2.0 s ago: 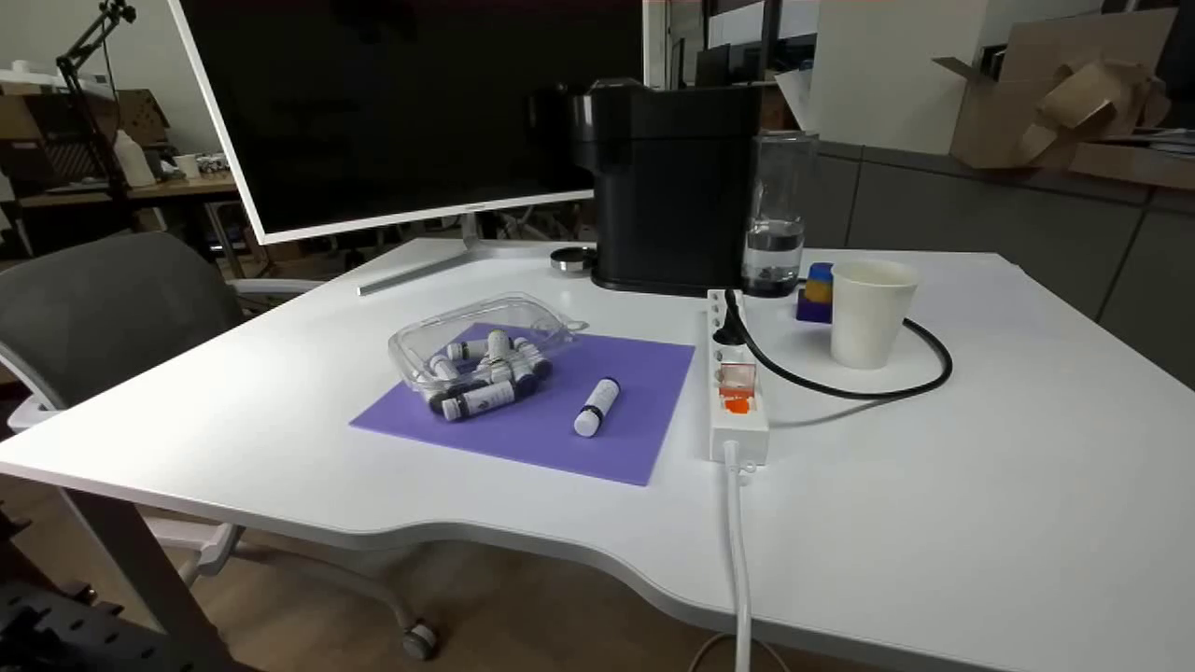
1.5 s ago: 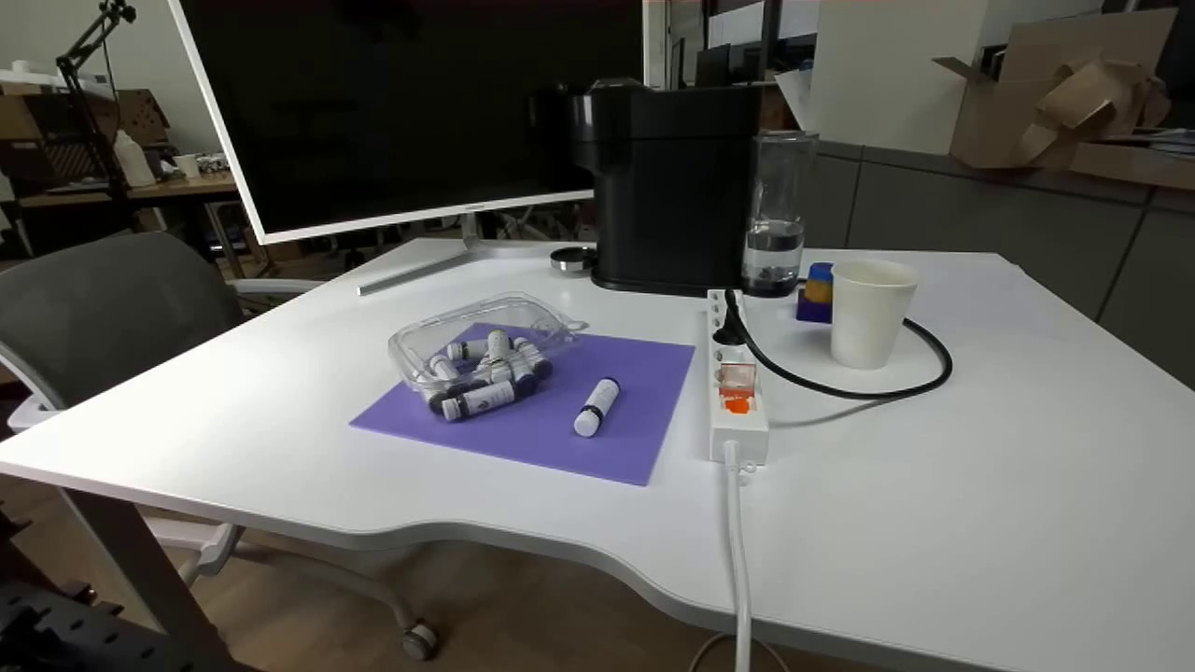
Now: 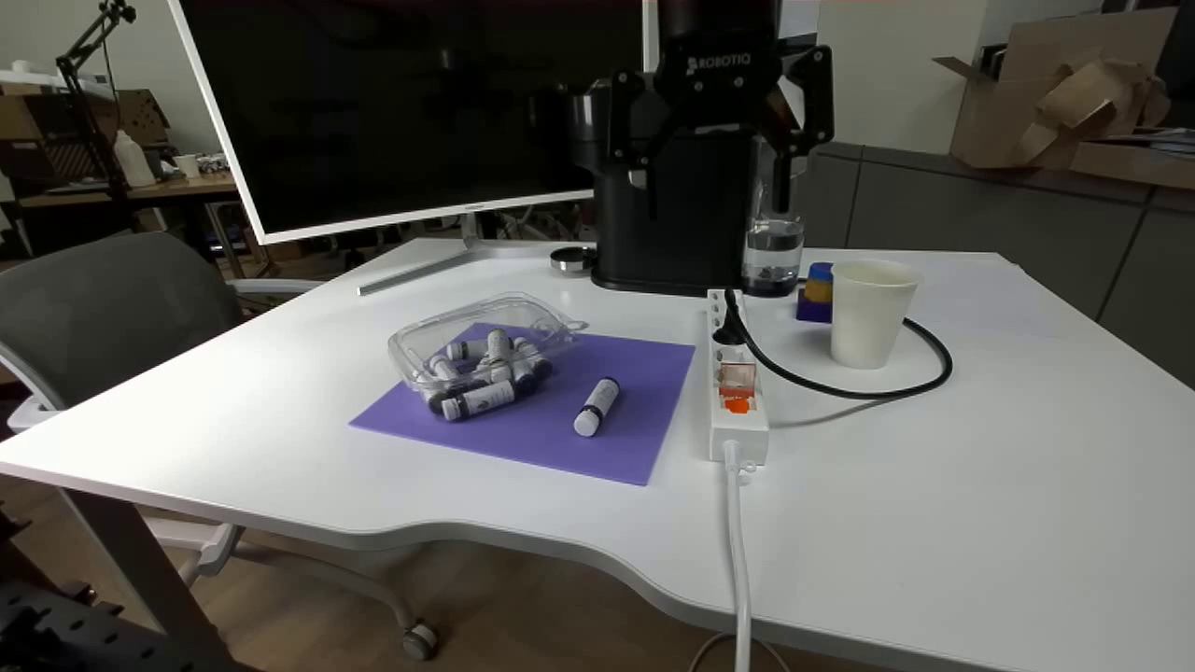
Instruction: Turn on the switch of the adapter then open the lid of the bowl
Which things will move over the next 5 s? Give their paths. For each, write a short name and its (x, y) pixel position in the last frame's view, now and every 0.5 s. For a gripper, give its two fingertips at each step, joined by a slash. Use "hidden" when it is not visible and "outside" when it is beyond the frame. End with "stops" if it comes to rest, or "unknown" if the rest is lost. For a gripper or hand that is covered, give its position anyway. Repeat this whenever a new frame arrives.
black robot gripper: (654, 218)/(780, 211) (663, 257)/(775, 253) (702, 355)/(745, 355) (723, 378)/(741, 378) (736, 396)/(745, 396) (741, 405)/(750, 405) (741, 406)/(750, 406) (733, 394)/(742, 394) (702, 346)/(727, 348) (627, 269)/(696, 279) (556, 267)/(641, 274)

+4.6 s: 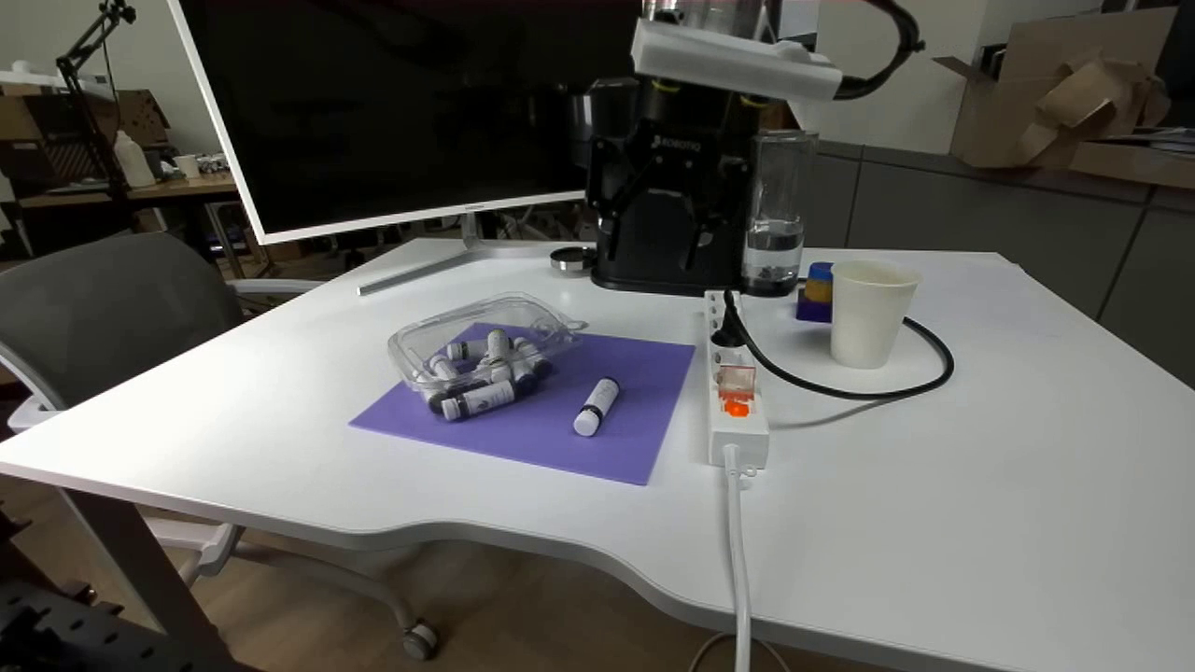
clear plastic lid: (480, 332) (480, 332) (480, 332) (480, 332) (480, 332) (477, 329) (458, 303) (448, 288) (457, 301) (464, 309) (466, 307)
clear plastic bowl of vials: (480, 362) (480, 362) (480, 362) (480, 362) (480, 362) (480, 362) (480, 361) (481, 355) (484, 345) (486, 338) (488, 336)
black robot gripper: (611, 259)/(689, 271) (546, 270)/(632, 276) (538, 289)/(620, 295) (525, 317)/(606, 329) (509, 325)/(589, 340) (495, 305)/(574, 326) (467, 263)/(546, 305) (446, 241)/(523, 294) (448, 253)/(523, 297) (451, 264)/(524, 299) (456, 270)/(526, 299)

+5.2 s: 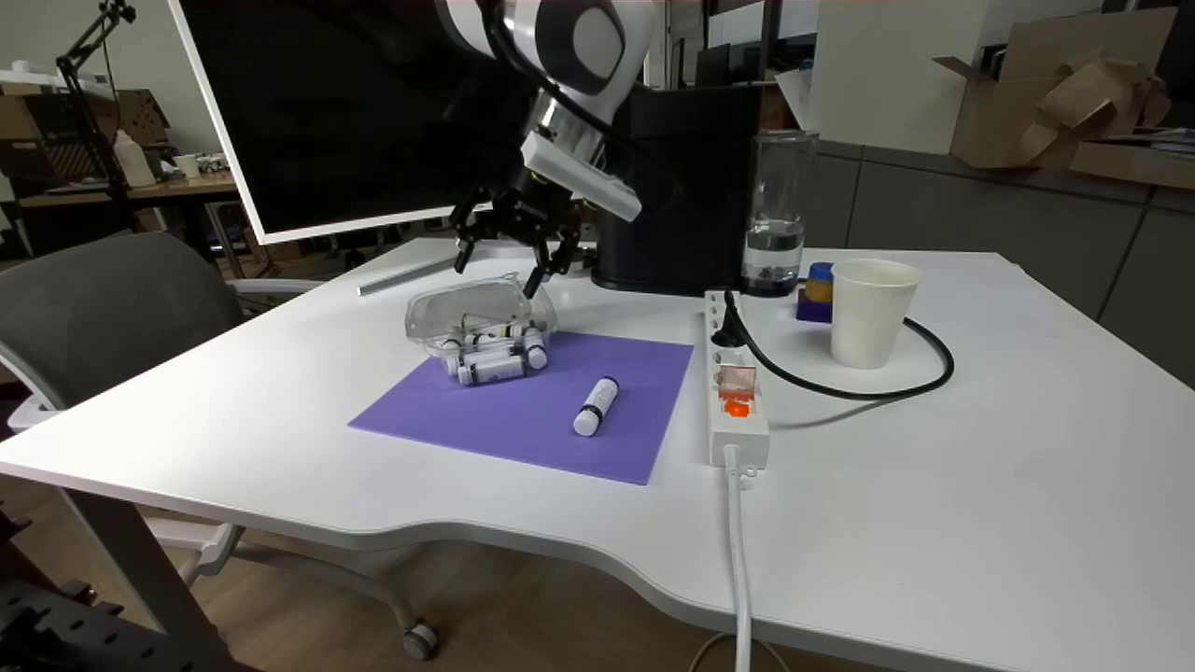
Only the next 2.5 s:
clear plastic lid: (467, 306) (455, 303) (426, 284) (351, 329) (342, 369) (344, 373)
black robot gripper: (457, 273)/(527, 299) (442, 246)/(512, 279) (380, 185)/(456, 240) (302, 159)/(386, 230) (319, 202)/(407, 250) (408, 241)/(484, 251)

